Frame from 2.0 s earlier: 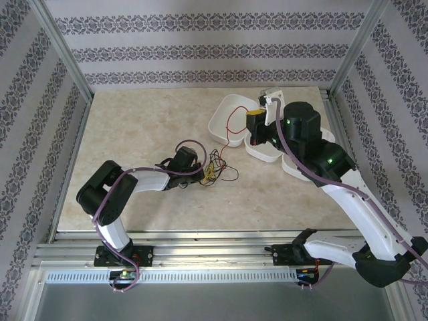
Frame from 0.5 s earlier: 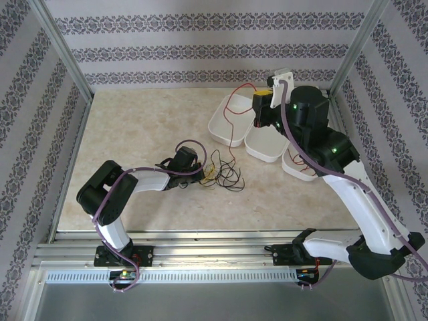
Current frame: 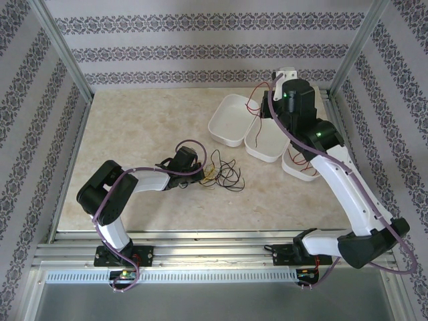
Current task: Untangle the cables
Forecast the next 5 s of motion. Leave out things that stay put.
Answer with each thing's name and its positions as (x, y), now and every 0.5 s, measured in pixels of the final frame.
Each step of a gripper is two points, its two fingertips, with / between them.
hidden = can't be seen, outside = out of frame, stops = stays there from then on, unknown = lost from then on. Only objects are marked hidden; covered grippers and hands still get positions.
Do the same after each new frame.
red cable: (257, 108) (268, 114) (271, 126) (272, 114) (307, 135) (317, 148) (312, 148) (305, 150) stops
robot's right gripper: (269, 92)/(270, 92) (280, 93)/(280, 93) (278, 109)/(279, 109) (284, 101)/(285, 101) (330, 92)/(331, 92) (336, 121)/(336, 121) (327, 132)/(328, 132) (320, 153)/(320, 153) (315, 162)/(315, 162) (315, 152)/(322, 155) (320, 141)/(328, 146)

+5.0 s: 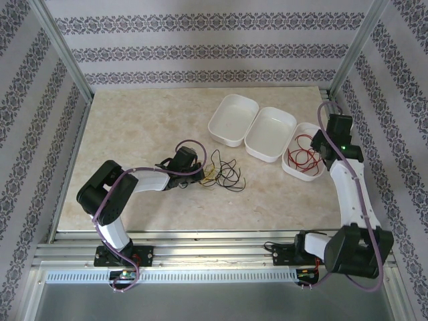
black cable: (229, 175) (229, 175) (229, 175) (229, 171) (227, 154) (225, 146) (224, 144) (222, 139) (223, 136) (226, 135) (232, 131)
black cable: (230, 179) (230, 179) (230, 179) (230, 176) (228, 164) (226, 158) (225, 157) (222, 153) (221, 149) (224, 147) (227, 143)
yellow cables: (209, 175) (209, 175) (209, 175) (211, 173) (213, 166) (214, 164) (214, 167) (212, 171) stops
robot's left gripper: (201, 174)/(201, 174) (201, 174)/(201, 174) (201, 174)/(201, 174) (202, 173)/(202, 173) (203, 160)/(203, 160) (205, 161)/(205, 161) (204, 162)/(205, 162) stops
robot's right gripper: (319, 140)/(328, 145) (259, 146)/(268, 147) (230, 163)/(240, 164) (228, 166)/(228, 166) (226, 147)/(226, 148) (226, 138)/(227, 138) (220, 135)/(221, 135) (218, 129)/(219, 129) (219, 127)/(219, 127) (225, 125)/(225, 125) (232, 118)/(233, 118)

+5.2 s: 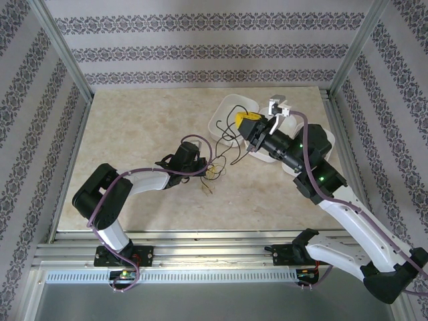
black cable: (235, 130) (244, 128) (239, 132) (235, 134) (233, 135) (231, 135) (230, 135) (235, 131) (262, 122) (283, 127) (291, 124)
black cable: (228, 142) (236, 138) (234, 144) (233, 152) (232, 155) (231, 155) (230, 155) (229, 149) (228, 135) (219, 133) (194, 134)
black cable: (213, 171) (214, 171) (215, 171) (213, 175) (210, 180) stops
robot's left gripper: (204, 165)/(204, 165) (203, 167)/(204, 167) (205, 159)/(205, 159) (204, 164)/(205, 164) (196, 167)/(210, 167) (197, 155)/(212, 160) (211, 149)/(222, 159) (221, 146)/(222, 146) (213, 138)/(213, 138) (195, 133)/(196, 134) (179, 134)/(179, 134)
robot's right gripper: (237, 116)/(237, 116) (256, 106)/(256, 106) (240, 118)/(240, 118) (234, 123)/(234, 123) (233, 124)/(234, 124) (233, 125)/(233, 125) (231, 125)/(231, 125) (233, 123)/(233, 123) (282, 115)/(283, 116) (309, 122)/(310, 122) (311, 119)/(312, 119)

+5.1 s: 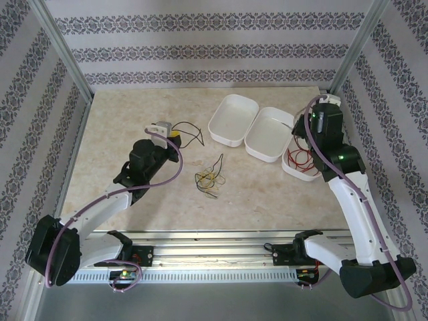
black cable: (292, 123) (275, 127) (270, 132) (269, 141) (270, 141) hidden hidden hidden hidden (270, 140) (270, 140)
black cable: (189, 134) (187, 134) (187, 134) (187, 134) (189, 136) (197, 139) (207, 141) (211, 143) (212, 140) (263, 120) (276, 127)
robot's left gripper: (178, 133)/(178, 133) (178, 133)/(178, 133) (178, 134)/(178, 134) (179, 134)/(179, 134) (180, 135)/(180, 135) (189, 139)/(190, 139) (200, 140)/(201, 141) (205, 142)/(205, 142) (194, 135)/(211, 144) (183, 132)/(203, 141) (179, 134)/(200, 141)
robot's right gripper: (308, 117)/(309, 117) (276, 110)/(277, 111) (276, 113)/(276, 113) (272, 128)/(272, 128) (270, 125)/(281, 130) (255, 122)/(268, 123) (222, 138)/(231, 133) (215, 141)/(221, 139) (219, 137)/(219, 137) (268, 122)/(268, 122) (283, 128)/(284, 128)

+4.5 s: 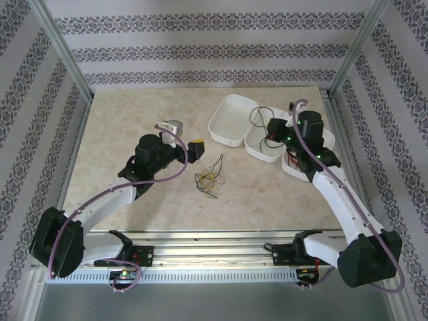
black cable: (263, 120) (276, 127) (275, 129) (274, 130) (271, 130) (269, 132) (268, 134) (267, 136) (269, 136) hidden (269, 136)
robot's left gripper: (183, 132)/(203, 141) (179, 134)/(200, 141) (178, 135)/(199, 143) (178, 136)/(199, 143) (179, 137)/(200, 144) (179, 137)/(200, 144) (179, 137)/(200, 144) (179, 137)/(200, 144) (178, 139)/(199, 146) (181, 161)/(198, 164) (185, 174)/(201, 175)
robot's right gripper: (269, 122)/(269, 122) (283, 128)/(284, 128) (282, 129)/(283, 129) (277, 127)/(278, 127) (276, 124)/(276, 125) (280, 130)/(281, 130) (274, 134)/(274, 135) (273, 127)/(283, 132) (271, 117)/(282, 121) (229, 146)/(242, 146) (211, 166)/(223, 166)

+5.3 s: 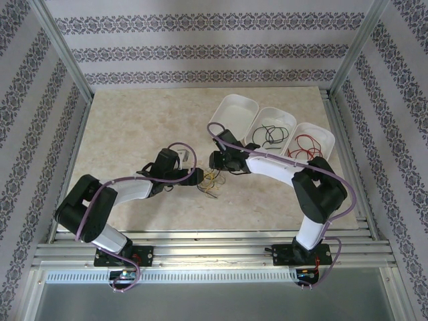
black cable: (209, 177) (212, 178) (213, 178) (214, 177) (214, 177) (215, 176) (220, 171) (233, 161) (247, 149) (274, 136) (268, 128)
robot's left gripper: (186, 175)/(202, 175) (192, 175)/(208, 176) (196, 173)/(209, 176) (205, 174)/(216, 181) (207, 170)/(215, 176) (207, 174)/(214, 179) (210, 174)/(210, 174) (205, 175)/(205, 176) (202, 177)/(202, 177) stops
robot's right gripper: (214, 163)/(223, 164) (218, 159)/(218, 159) (216, 160)/(216, 160) (215, 159)/(215, 159) (214, 158)/(215, 159) (215, 158)/(215, 158) (228, 153)/(228, 154) (262, 140)/(262, 140) (272, 128)/(273, 128) (286, 108)/(287, 108) (283, 94)/(283, 94)

